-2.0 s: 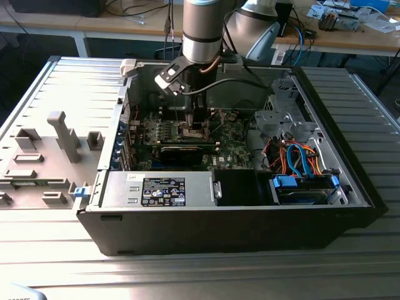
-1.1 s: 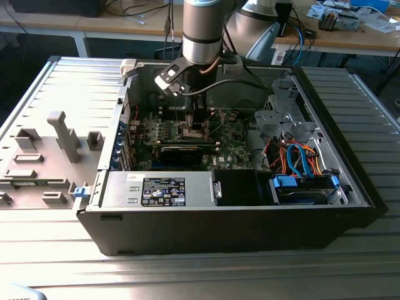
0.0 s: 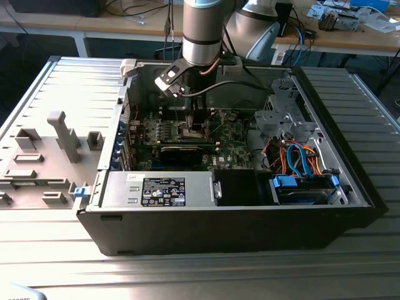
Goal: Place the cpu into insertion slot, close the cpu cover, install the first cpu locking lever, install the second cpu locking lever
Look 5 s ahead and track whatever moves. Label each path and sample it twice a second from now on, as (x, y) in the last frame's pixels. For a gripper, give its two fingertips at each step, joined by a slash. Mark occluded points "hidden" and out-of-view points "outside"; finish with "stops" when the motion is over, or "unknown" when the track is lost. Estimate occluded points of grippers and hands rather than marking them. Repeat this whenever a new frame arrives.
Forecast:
gripper: (197, 133)/(195, 121) (197, 134)/(195, 122) (196, 135)/(194, 123) (195, 136)/(193, 124) (195, 137)/(193, 125) (194, 138)/(193, 126) stops

